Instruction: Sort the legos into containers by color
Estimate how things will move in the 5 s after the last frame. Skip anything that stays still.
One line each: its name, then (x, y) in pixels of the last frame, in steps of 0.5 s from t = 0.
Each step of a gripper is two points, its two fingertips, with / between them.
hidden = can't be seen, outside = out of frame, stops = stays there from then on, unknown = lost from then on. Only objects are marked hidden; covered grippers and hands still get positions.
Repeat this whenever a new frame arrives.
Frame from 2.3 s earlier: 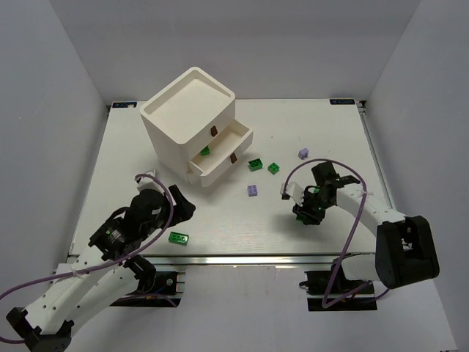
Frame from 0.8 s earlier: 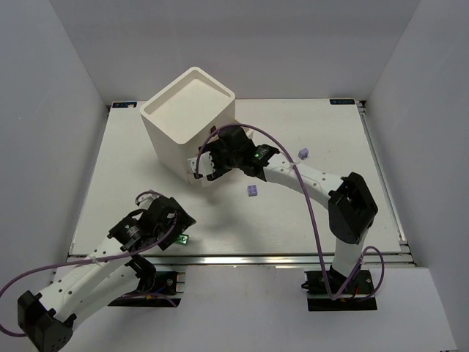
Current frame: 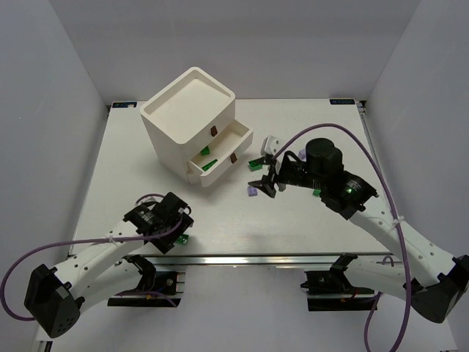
rectangular green lego: (179, 238) (179, 238) (179, 238) (179, 238) (181, 234) (185, 225) hidden hidden hidden hidden hidden
robot's left gripper: (173, 244)/(189, 226) (174, 243)/(189, 224) (174, 243)/(187, 226) (175, 244)/(186, 230) (177, 241)/(183, 234) (186, 214)/(195, 210) (211, 160)/(220, 162) (202, 149)/(212, 152) (200, 150)/(213, 154) (210, 157)/(211, 157) (178, 181)/(197, 189)
robot's right gripper: (248, 182)/(255, 162) (258, 204)/(263, 190) (262, 200)/(266, 188) (263, 198)/(267, 187) (265, 196)/(269, 185) (267, 196)/(271, 185) (270, 191)/(275, 181) (272, 188)/(277, 178) (273, 189)/(280, 177) (274, 190)/(285, 174) (270, 165)/(285, 153)

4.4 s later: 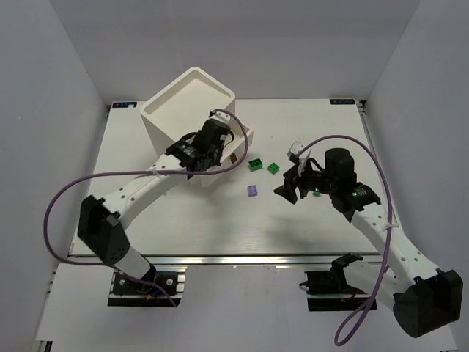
small square green lego: (273, 168) (273, 168) (273, 168) hidden hidden (236, 149) (218, 150) hidden (207, 165) stops
robot's left gripper: (210, 154)/(211, 154) (180, 177)/(198, 185) (174, 193)/(194, 202) (167, 192)/(188, 200) (165, 192)/(186, 199) (164, 192)/(186, 198) stops
robot's right gripper: (274, 190)/(283, 175) (272, 168)/(287, 156) (267, 167)/(280, 158) (270, 170)/(279, 162) (273, 169)/(278, 165) (242, 151)/(246, 143) (207, 151)/(211, 143) (213, 157)/(218, 147) (269, 160)/(280, 144) (311, 190)/(323, 177) (314, 194)/(322, 185)

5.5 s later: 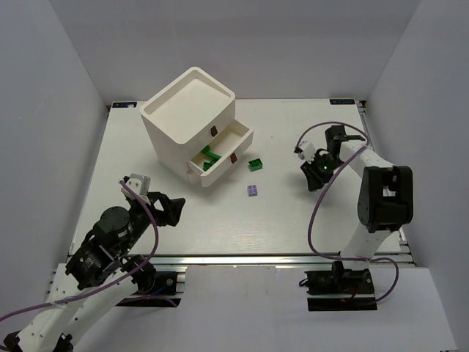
chunky green lego: (255, 164) (255, 164) (255, 164) (255, 164) (255, 164) (255, 164) (255, 164) (255, 164) hidden hidden (224, 145)
robot's left gripper: (161, 192)/(184, 198) (161, 192)/(184, 198) (162, 192)/(184, 198) (173, 194)/(195, 202) (171, 193)/(192, 201) stops
robot's right gripper: (309, 189)/(313, 184) (233, 142)/(236, 135) (212, 149)/(218, 139) (245, 146)/(247, 143) (258, 170)/(272, 161) (250, 162)/(266, 155) (247, 163)/(264, 156) (248, 164)/(262, 159) (258, 170)/(268, 166) (245, 137)/(255, 130) (220, 144)/(234, 132)

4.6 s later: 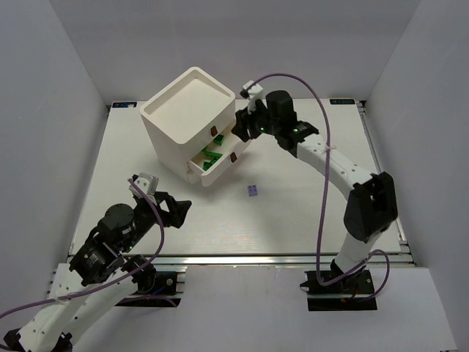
white drawer with brown tab: (221, 153) (221, 153) (221, 153) (221, 153) (221, 153) (221, 152) (219, 151) (216, 149) (210, 145) stops
robot's left gripper: (169, 193)/(190, 201) (169, 193)/(190, 200) (212, 196)/(212, 196) (242, 169)/(244, 170) (238, 156)/(239, 156) (231, 156)/(232, 156) (225, 161)/(226, 161) (220, 156)/(226, 160) (209, 152)/(218, 157) (212, 153)/(216, 156) (207, 167)/(225, 177)
robot's right gripper: (232, 131)/(242, 123) (220, 144)/(234, 133) (266, 168)/(266, 168) (277, 178)/(277, 178) (279, 176)/(279, 176) (280, 176)/(280, 176) (281, 176)/(281, 176) (282, 175)/(282, 175) (284, 175)/(284, 175) (284, 176)/(284, 176) (269, 193)/(275, 180)

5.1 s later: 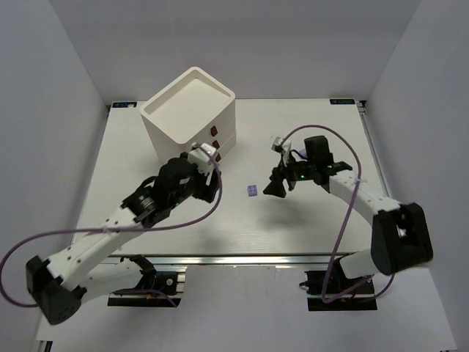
white drawer with brown tab: (212, 157) (212, 157) (212, 157) (212, 157) (212, 157) (212, 157) (213, 158) (218, 161) (223, 164) stops
robot's left gripper: (200, 173)/(219, 184) (177, 180)/(198, 189) (163, 178)/(187, 185) (163, 178)/(187, 185) (163, 178)/(186, 185) (163, 178)/(186, 185) (163, 178)/(187, 185) (164, 178)/(187, 185) (172, 180)/(195, 188) (211, 189)/(229, 195) (250, 184)/(270, 185)
robot's right gripper: (262, 191)/(268, 179) (224, 172)/(234, 165) (217, 166)/(227, 160) (213, 162)/(222, 157) (214, 158)/(219, 155) (216, 157)/(217, 157) (219, 158)/(219, 158) (233, 165)/(233, 165) (240, 170)/(242, 169) (251, 163)/(260, 157) (300, 151)/(301, 151)

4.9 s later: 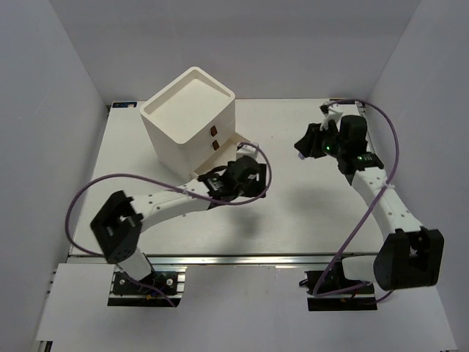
small purple lego: (303, 153) (303, 153) (303, 153) (303, 153) (303, 153) (303, 153) (303, 153) hidden hidden hidden (266, 143)
robot's left gripper: (245, 185)/(265, 188) (244, 190)/(265, 192) (247, 191)/(263, 192) (252, 189)/(260, 190) (244, 164)/(253, 166) (214, 154)/(223, 156) (217, 157)/(219, 157) (190, 175)/(209, 183) (185, 187)/(204, 196) (183, 186)/(202, 195) (182, 186)/(201, 194)
robot's right gripper: (294, 145)/(302, 143) (304, 157)/(304, 157) (305, 159)/(305, 159) (306, 160)/(306, 160) (304, 162)/(304, 162) (299, 168)/(305, 166) (299, 169)/(312, 166) (304, 158)/(321, 152) (294, 153)/(306, 147) (301, 154)/(306, 151) (262, 141)/(266, 135)

